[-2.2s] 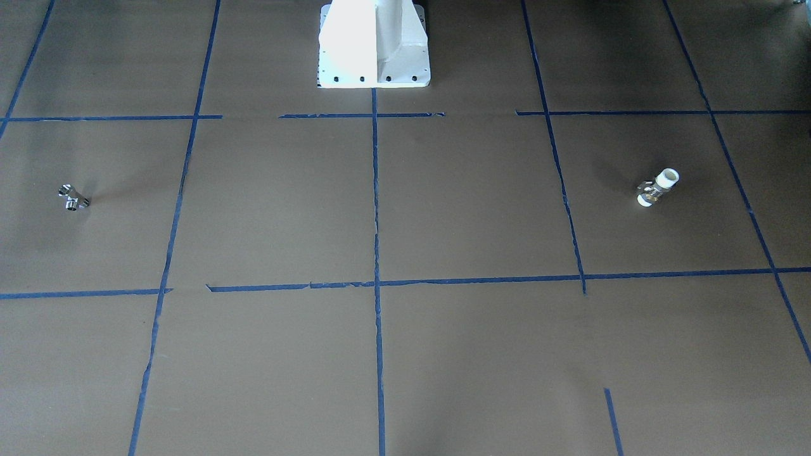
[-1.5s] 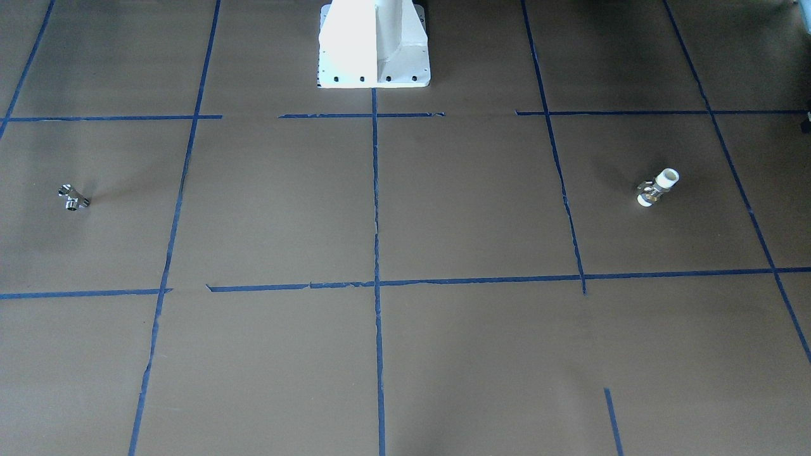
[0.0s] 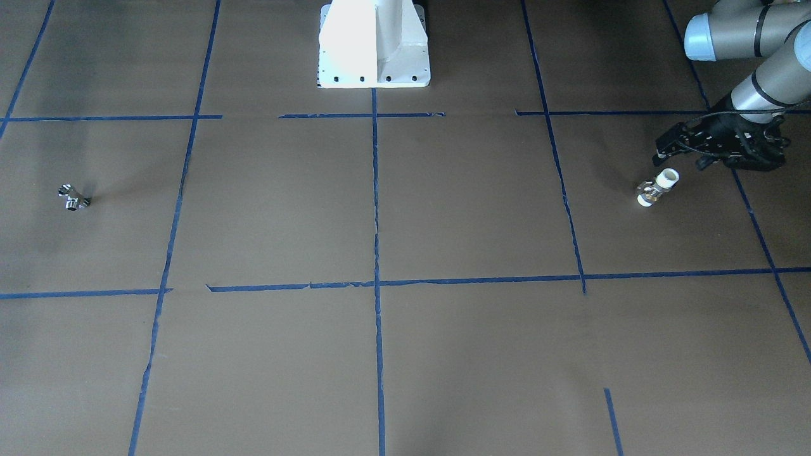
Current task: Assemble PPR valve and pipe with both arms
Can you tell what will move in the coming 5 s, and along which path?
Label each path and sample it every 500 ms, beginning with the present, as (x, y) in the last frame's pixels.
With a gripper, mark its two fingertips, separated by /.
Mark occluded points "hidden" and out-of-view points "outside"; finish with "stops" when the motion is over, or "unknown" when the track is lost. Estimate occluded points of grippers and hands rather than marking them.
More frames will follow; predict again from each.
white PPR valve: (656, 187) (656, 187) (657, 188) (658, 188) (659, 189) (656, 188) (607, 182) (524, 174) (457, 173) (411, 179) (394, 182)
robot's left gripper: (696, 167)/(656, 164) (686, 174)/(646, 171) (683, 177)/(645, 174) (675, 179)/(651, 177) (675, 182)/(658, 181) (666, 178)/(650, 177) (613, 171)/(595, 169) (506, 161)/(489, 160) (442, 166)/(425, 166) (411, 172)/(393, 173) (391, 172)/(374, 173)

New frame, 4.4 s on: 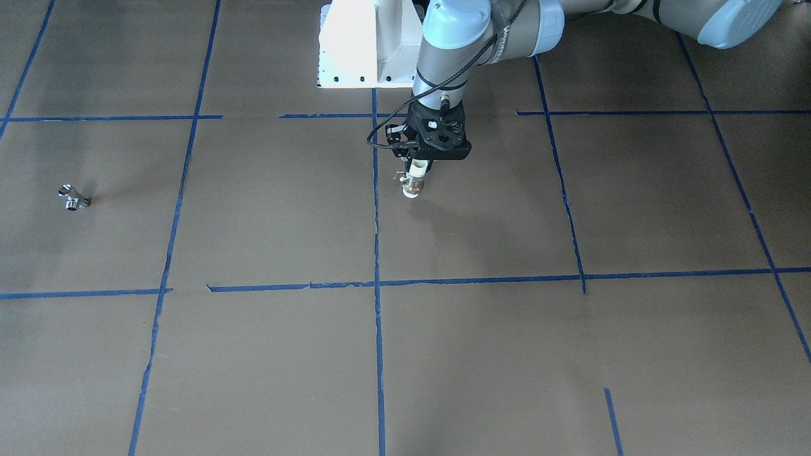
white PPR valve: (414, 179) (397, 182) (380, 185) stops
robot's left gripper: (415, 171)/(398, 171) (395, 172)/(377, 172) (383, 176)/(366, 177) (386, 179)/(369, 180) (388, 179)/(369, 181) (396, 176)/(357, 178) (397, 165)/(351, 166) (415, 142)/(367, 140) (466, 144)/(417, 142) (517, 155)/(468, 153) (525, 156)/(477, 155)
robot's right gripper: outside outside outside outside outside outside outside (0, 159)/outside (6, 160)/outside (9, 159)/outside (52, 172)/(2, 182)

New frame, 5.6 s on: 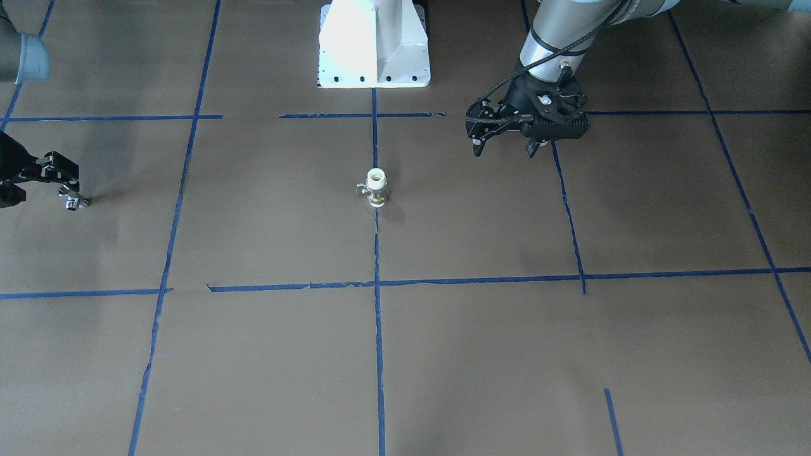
chrome pipe fitting: (73, 198) (73, 198) (81, 194) (89, 191) (149, 183) (241, 173) (299, 168) (335, 168) (371, 167) stops
robot's right gripper: (78, 191)/(29, 199) (82, 193)/(43, 200) (79, 195)/(55, 199) (83, 191)/(67, 194) (146, 183)/(130, 186) (267, 166)/(251, 167) (348, 165)/(332, 163) (387, 169)/(372, 166) stops

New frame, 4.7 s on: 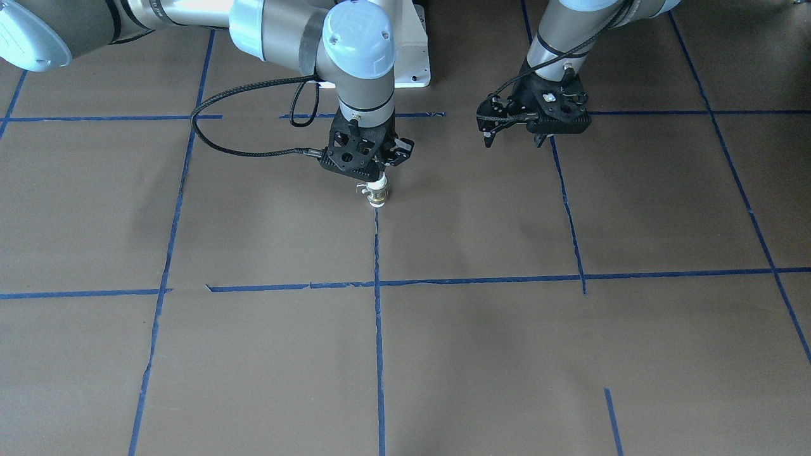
robot's left gripper: (533, 145)/(487, 145) (533, 144)/(487, 144) (533, 143)/(488, 143) (551, 146)/(505, 145) (610, 155)/(561, 151) (724, 153)/(670, 143) (810, 134)/(756, 121) outside/(784, 115) outside/(788, 113) outside/(794, 122) outside/(791, 124)
robot's right gripper: (383, 170)/(368, 166) (389, 170)/(363, 162) (392, 168)/(352, 156) (300, 136)/(250, 131) (172, 148)/(116, 147) (21, 153)/outside outside outside outside outside outside

